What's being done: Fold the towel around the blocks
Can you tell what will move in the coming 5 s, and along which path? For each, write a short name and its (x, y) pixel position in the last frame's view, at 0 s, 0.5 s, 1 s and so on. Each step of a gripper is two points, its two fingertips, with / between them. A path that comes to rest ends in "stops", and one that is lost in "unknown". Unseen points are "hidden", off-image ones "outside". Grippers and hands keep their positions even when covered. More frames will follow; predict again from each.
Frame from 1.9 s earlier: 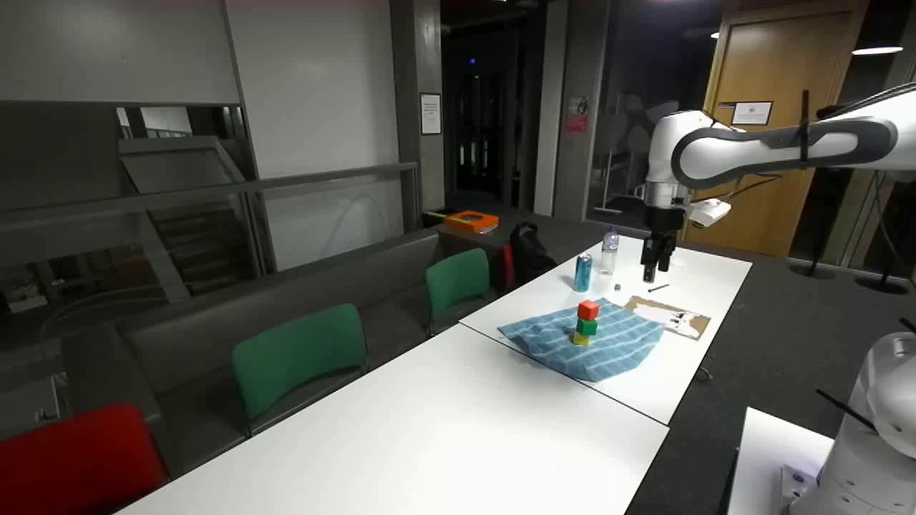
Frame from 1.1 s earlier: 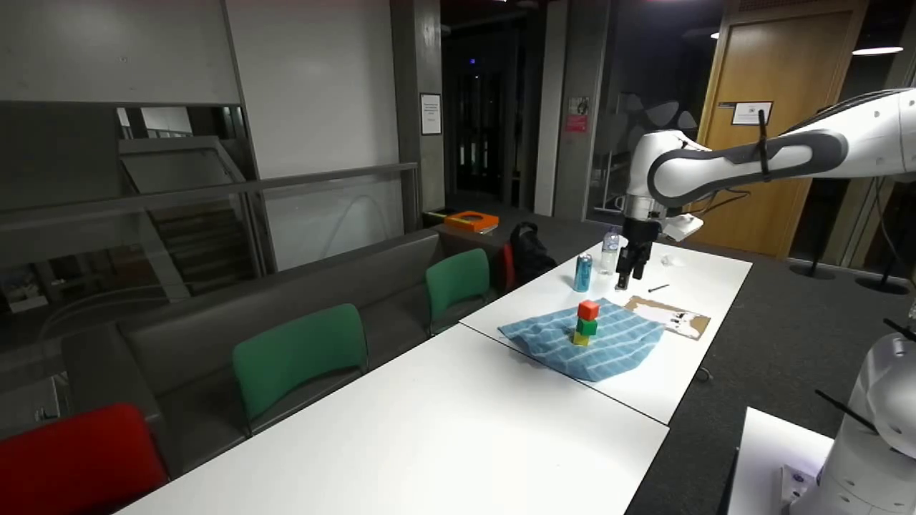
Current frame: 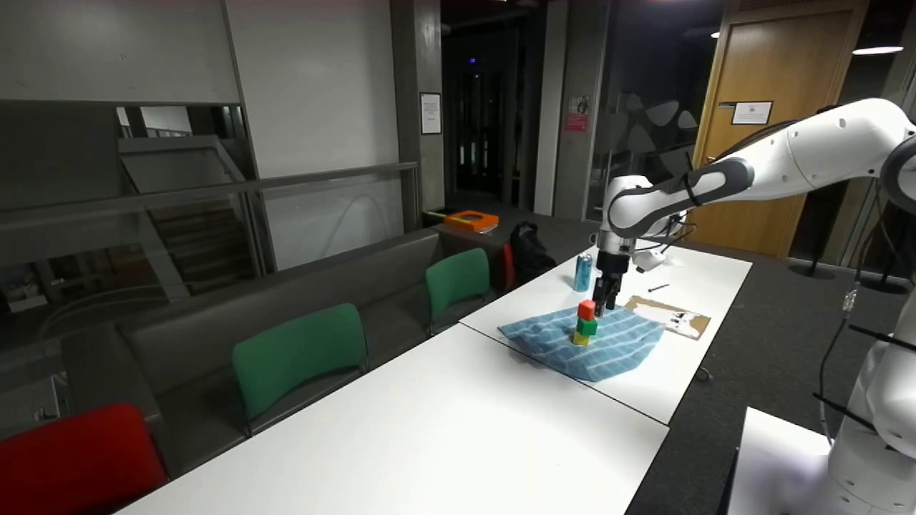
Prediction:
gripper: (609, 310)/(598, 318) (596, 323)/(586, 332) (585, 354)/(577, 365) (591, 369)/(581, 378) (592, 372)/(577, 378) (590, 373)/(568, 375) (603, 378)/(579, 378) (601, 370)/(577, 366) (596, 365)/(572, 361) stops

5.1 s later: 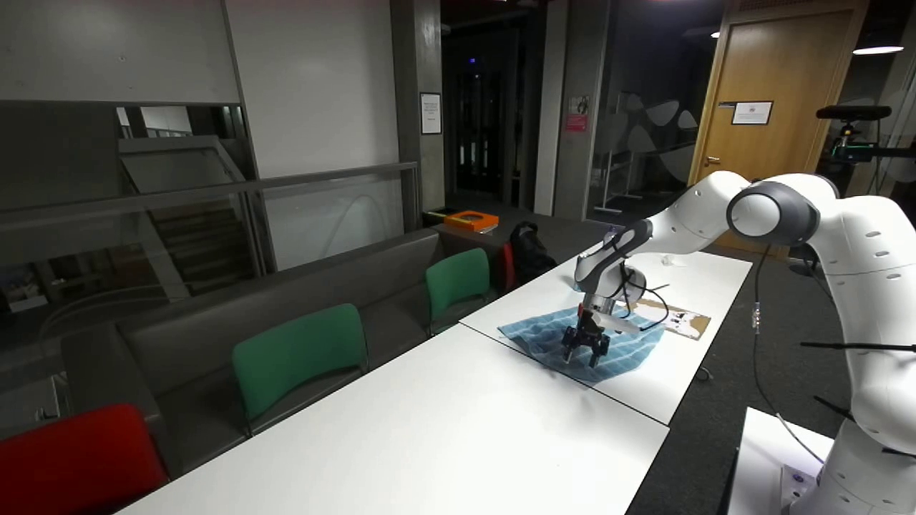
gripper: (592, 367)/(568, 363) (589, 364)/(565, 358) (591, 370)/(567, 362) (587, 372)/(564, 364) (576, 372)/(567, 369) (571, 364)/(570, 364) (576, 344)/(575, 344) (585, 330)/(584, 330) (589, 321)/(589, 321) (599, 313)/(598, 312) (604, 310)/(603, 310)

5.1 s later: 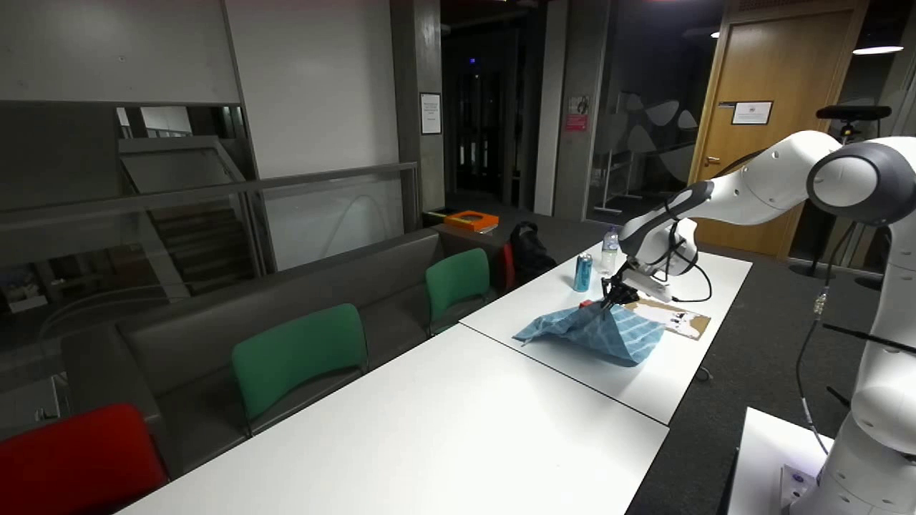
red block: (588, 309) (595, 311) (633, 335) (639, 335) stops
gripper: (604, 310)/(603, 310) (607, 305)/(606, 304) (604, 290)/(603, 290) (602, 288)/(601, 288) (602, 285)/(601, 285) (606, 292)/(606, 292) (619, 298)/(618, 298) (614, 302)/(610, 301) (608, 312)/(590, 306) (602, 312)/(578, 303) (621, 330)/(595, 322)

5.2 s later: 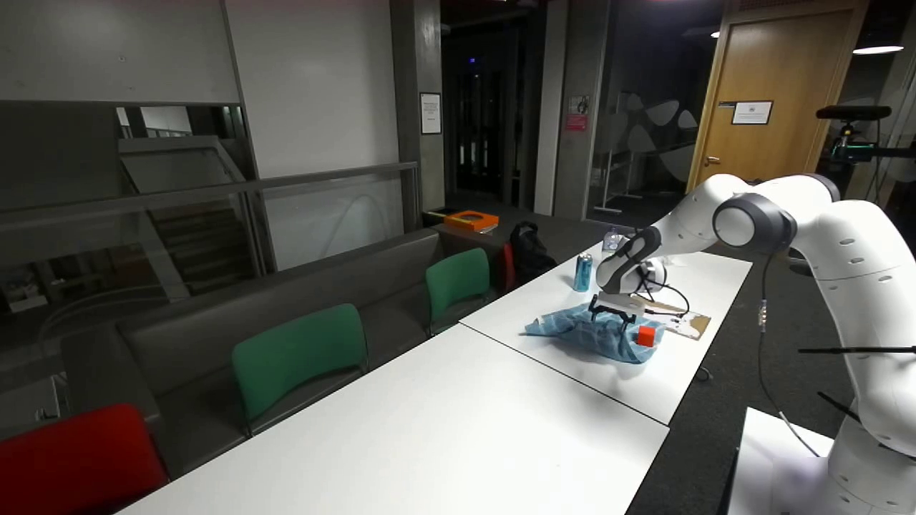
gripper: (621, 329)/(595, 322) (622, 329)/(595, 321) (622, 330)/(595, 322) (634, 324)/(608, 315) (652, 324)/(627, 313) (662, 332)/(638, 318) stops

